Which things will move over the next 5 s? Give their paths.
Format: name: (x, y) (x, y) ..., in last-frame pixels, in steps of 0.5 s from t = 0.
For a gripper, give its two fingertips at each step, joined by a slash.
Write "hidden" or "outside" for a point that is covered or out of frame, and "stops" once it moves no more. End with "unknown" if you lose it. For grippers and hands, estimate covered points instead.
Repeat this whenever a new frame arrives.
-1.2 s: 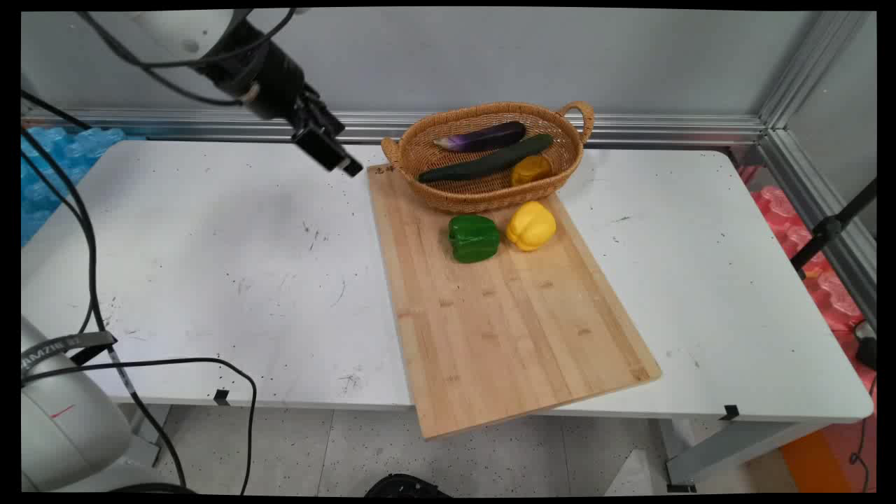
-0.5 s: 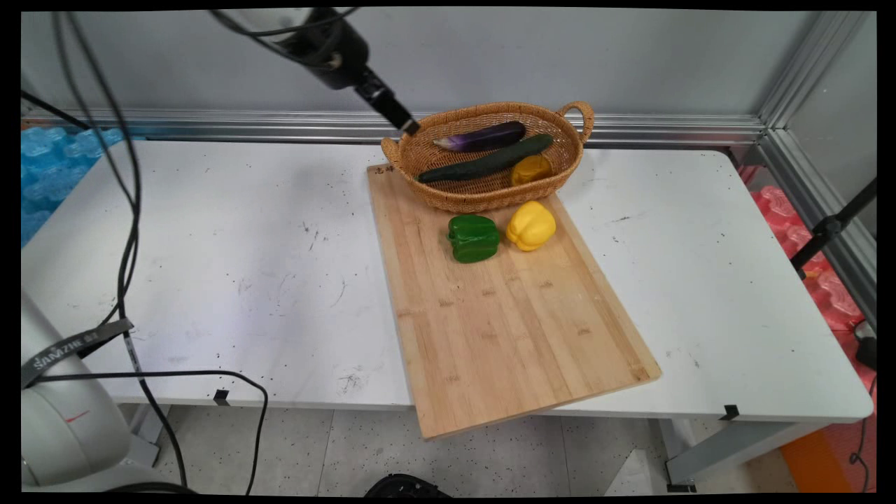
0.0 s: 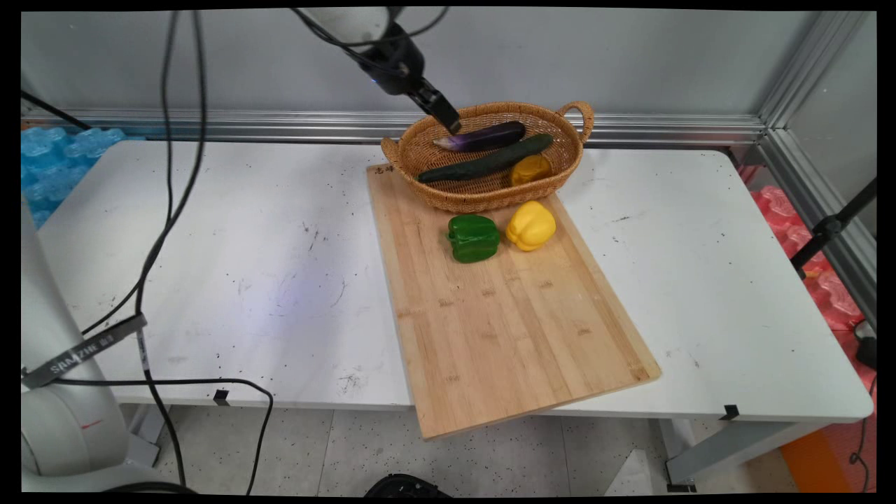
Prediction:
long green cucumber: (489, 162) (489, 162) (486, 158) (482, 152) (479, 146) (474, 128) (477, 135) (490, 179) (504, 233) (516, 285) (519, 322)
robot gripper: (456, 132)/(455, 125) (482, 152)/(482, 139) (488, 158)/(490, 144) (485, 158)/(487, 142) (482, 158)/(484, 141) (475, 142)/(476, 126) (476, 150)/(475, 133) (483, 196)/(485, 177) (494, 249)/(497, 230) (505, 300)/(508, 281) (507, 336)/(512, 316)

